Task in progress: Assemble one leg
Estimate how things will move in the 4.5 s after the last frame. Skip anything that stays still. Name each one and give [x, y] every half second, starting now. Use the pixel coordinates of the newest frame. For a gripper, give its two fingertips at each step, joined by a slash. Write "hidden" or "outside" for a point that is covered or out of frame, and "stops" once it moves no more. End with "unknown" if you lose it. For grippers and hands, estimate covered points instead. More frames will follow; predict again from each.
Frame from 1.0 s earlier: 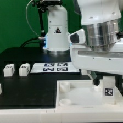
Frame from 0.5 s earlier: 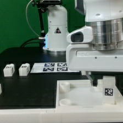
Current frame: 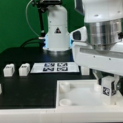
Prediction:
gripper: [104, 85]/[114, 88] [109, 85]/[109, 90] [110, 84]/[108, 90] [104, 82]/[117, 92] [97, 86]/[122, 89] [101, 87]/[118, 89] [101, 87]/[112, 89] [102, 87]/[112, 90] [104, 86]/[111, 90] [109, 86]/[109, 91]

